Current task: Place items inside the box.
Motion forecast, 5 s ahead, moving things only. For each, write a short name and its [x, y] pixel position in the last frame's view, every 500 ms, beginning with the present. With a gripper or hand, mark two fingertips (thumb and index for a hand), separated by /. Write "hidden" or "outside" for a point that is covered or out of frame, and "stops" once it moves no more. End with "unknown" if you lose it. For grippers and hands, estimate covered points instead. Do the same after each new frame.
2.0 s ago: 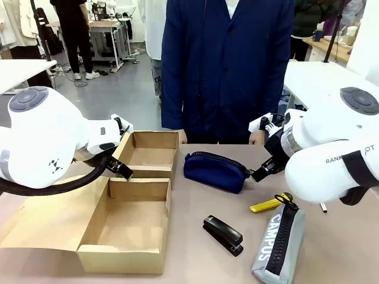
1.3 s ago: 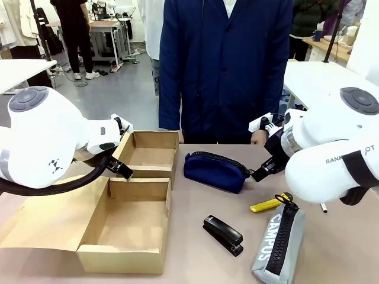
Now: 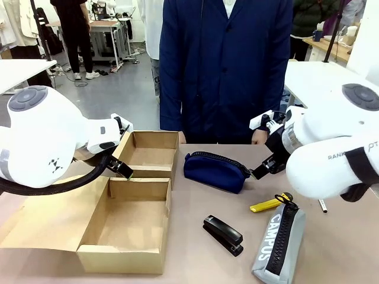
yellow utility knife: [271, 203] [271, 203] [271, 203] [271, 203] [271, 203] [271, 203] [271, 202] [259, 191] [213, 152] [167, 112] [157, 131]
hand on the left: [185, 144]/[180, 150] [184, 144]/[179, 150] [184, 144]/[179, 150] [184, 144]/[179, 150] [184, 144]/[179, 150] [182, 143]/[178, 150] [180, 140]/[175, 148] [179, 137]/[175, 144] [174, 125]/[169, 131] [169, 114]/[163, 117] outside
hand on the right: [252, 143]/[256, 149] [252, 143]/[255, 149] [251, 143]/[255, 149] [250, 143]/[254, 149] [250, 139]/[253, 145] [255, 137]/[254, 144] [269, 186]/[277, 196] [268, 180]/[271, 196] [259, 158]/[259, 169] [250, 135]/[248, 141] outside
robot's left gripper: [142, 179]/[123, 167] [138, 151]/[116, 145] [12, 123]/[3, 144] outside outside stops
robot's right gripper: [276, 162]/[256, 176] [309, 142]/[285, 143] outside outside outside outside outside outside outside [345, 183]/[344, 176] [247, 228]/[233, 248]

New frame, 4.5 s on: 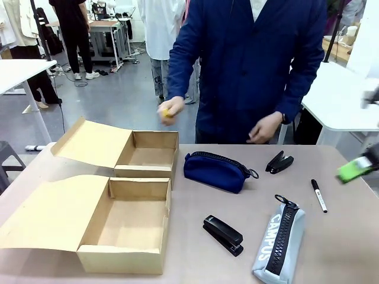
yellow utility knife: [167, 112] [157, 131] [148, 150] [142, 161] stops
navy blue pencil case: [216, 172] [216, 172] [216, 172] [216, 172] [216, 172] [216, 172] [216, 172] [216, 172] [216, 172] [210, 153] [191, 122]
hand on the left: [169, 114]/[163, 117] outside outside outside outside outside outside [217, 124]/[213, 130] [217, 151]/[212, 157] [210, 144]/[205, 151] [188, 116]/[184, 126]
robot's right gripper: [345, 183]/[344, 176] [247, 228]/[233, 248] [242, 222]/[225, 244] [244, 206]/[229, 229] [236, 219]/[219, 239] [234, 225]/[217, 246] [227, 237]/[223, 241] [229, 235]/[221, 243] [232, 237]/[223, 244] [234, 241]/[225, 248] [234, 242]/[225, 249]

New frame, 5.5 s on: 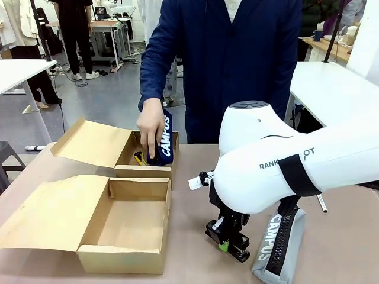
navy blue pencil case: [160, 138] [161, 145] [161, 152] [161, 154] [161, 154] [161, 154] [161, 154] hidden hidden hidden hidden
large black stapler: [228, 241] [228, 241] [228, 241] [225, 240] [181, 237] [152, 237] [143, 230] [141, 223] [141, 233] stops
hand on the left: [159, 144]/[152, 157] [163, 148]/[152, 159] [166, 153]/[153, 160] [191, 109]/[189, 116] outside outside outside outside outside outside outside
robot's right gripper: [234, 242]/[224, 248] [234, 242]/[224, 248] [234, 242]/[224, 249] [231, 241]/[221, 247] [190, 241]/[176, 240] [149, 239]/[133, 235] [150, 232]/[134, 228] [151, 220]/[138, 217] [158, 224]/[128, 221] [158, 221]/[124, 217] [159, 216]/[122, 211]

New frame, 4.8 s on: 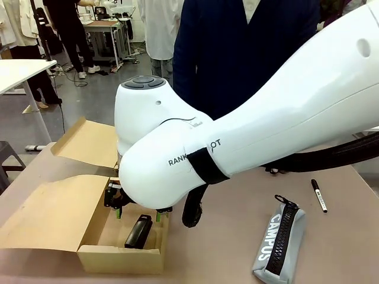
small black stapler: [280, 163] hidden hidden [138, 153] [137, 158] stops
hand on the left: outside outside [186, 117]/[181, 125] [152, 142]/[145, 147] [146, 150]/[136, 159] [183, 112]/[177, 120] outside outside outside outside [183, 143]/[177, 149]
hand on the right: outside outside outside outside outside [252, 147]/[255, 154] [246, 146]/[249, 153] [243, 146]/[247, 152] [248, 144]/[252, 151] [253, 142]/[256, 151] [259, 140]/[261, 150]
robot's right gripper: [158, 219]/[122, 214] [178, 220]/[139, 213] [196, 229]/[155, 222] [199, 226]/[159, 218] [279, 185]/[261, 151] outside outside outside outside [357, 227]/[324, 189] [313, 276]/[263, 245]

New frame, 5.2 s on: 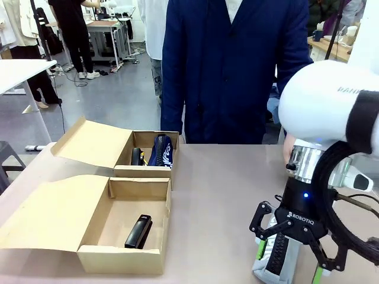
black and white marker: hidden hidden [287, 169] [222, 125] [160, 142] [147, 154] [146, 163] stops
grey CAMPUS pencil case: [280, 243] [280, 243] [280, 243] [280, 243] [280, 243] [280, 243] [280, 243] [280, 243] [278, 243] [275, 243] [271, 241]
hand on the left: [184, 143]/[178, 149] [184, 143]/[178, 149] [191, 141]/[185, 147] [208, 117]/[210, 129] [164, 133]/[161, 143] [159, 133]/[154, 142] [168, 126]/[162, 135] outside outside outside outside
hand on the right: [287, 162]/[295, 172] [294, 181]/[309, 191] [283, 162]/[290, 170] [230, 113]/[222, 124] [232, 127]/[233, 134] outside outside outside outside outside [244, 144]/[248, 151]
robot's right gripper: outside/[262, 260] [337, 264]/[283, 236] outside outside/[370, 243] [312, 259]/[264, 233] [300, 269]/[259, 247] [296, 251]/[263, 231] [283, 250]/[275, 245] [284, 251]/[275, 247] [281, 247]/[278, 246] [267, 243]/[264, 242]

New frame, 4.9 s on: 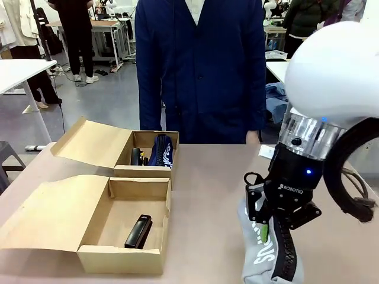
grey CAMPUS pencil case: [269, 242] [280, 238] [252, 217] [288, 194] [284, 192] [279, 190] [280, 191] [274, 192] [258, 195] [227, 201] [184, 199]
cardboard box with lid: [118, 151] [118, 151] [118, 151] [118, 151] [131, 151] [144, 150] [147, 155] stops
hand on the left: outside outside [136, 127]/[134, 135] [117, 111]/[117, 122] [141, 111]/[136, 119] [165, 112]/[155, 115] [177, 125]/[171, 128] [177, 126]/[173, 132] [176, 127]/[174, 135] outside outside
hand on the right: [247, 145]/[251, 151] [234, 141]/[237, 149] [153, 122]/[147, 128] [94, 137]/[83, 160] [122, 138]/[118, 158] [151, 138]/[153, 156] [170, 150]/[169, 163] [170, 154]/[175, 167] [170, 157]/[179, 170] outside outside
robot's right gripper: [267, 243]/[263, 241] [278, 242]/[274, 241] [250, 220]/[247, 220] [284, 196]/[282, 194] [299, 190]/[297, 188] [281, 192]/[279, 190] [278, 194]/[276, 192] [282, 194]/[280, 193] [247, 199]/[244, 198] [218, 202]/[216, 201] [176, 196]/[173, 195]

